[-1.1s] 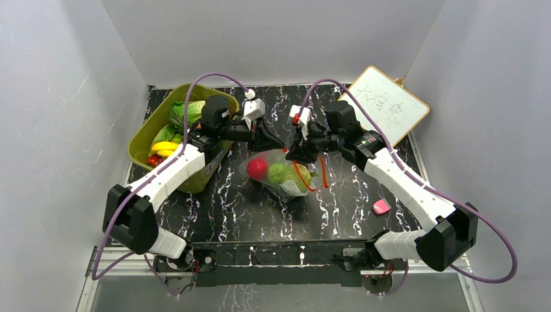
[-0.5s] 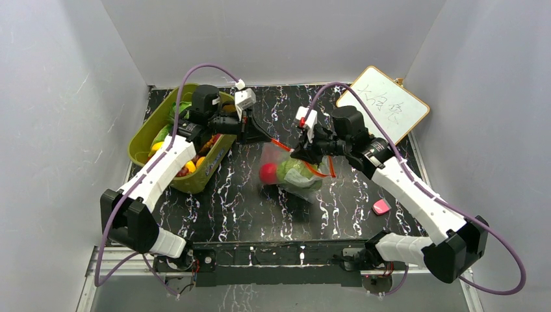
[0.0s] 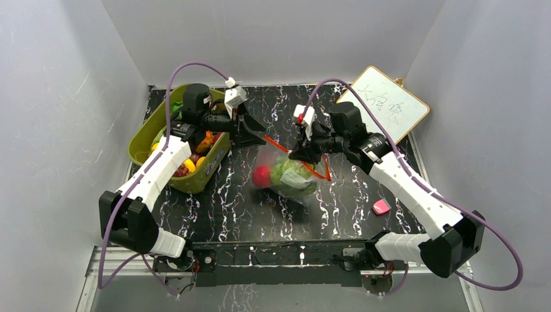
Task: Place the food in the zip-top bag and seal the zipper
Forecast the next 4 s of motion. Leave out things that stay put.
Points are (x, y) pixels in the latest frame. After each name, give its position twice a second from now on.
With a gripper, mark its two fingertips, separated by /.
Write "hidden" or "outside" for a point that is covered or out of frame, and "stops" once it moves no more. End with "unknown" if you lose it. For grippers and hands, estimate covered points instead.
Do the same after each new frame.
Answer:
clear zip-top bag with red zipper and food inside: (289, 172) (289, 171) (288, 168) (291, 164) (287, 161) (282, 151) (283, 161) (288, 180) (293, 170)
robot's left gripper: (267, 132)/(267, 143) (274, 140)/(273, 144) (273, 145)/(273, 145) (266, 136)/(266, 136) (262, 130)/(262, 130) (254, 118)/(254, 118) (254, 120)/(254, 120) (240, 105)/(253, 114) (231, 112)/(248, 119)
robot's right gripper: (289, 155)/(289, 154) (286, 154)/(286, 153) (285, 153)/(285, 152) (291, 149)/(292, 148) (304, 153)/(305, 152) (315, 152)/(316, 151) (308, 167)/(309, 166) (313, 164)/(314, 164) (326, 152)/(327, 152)

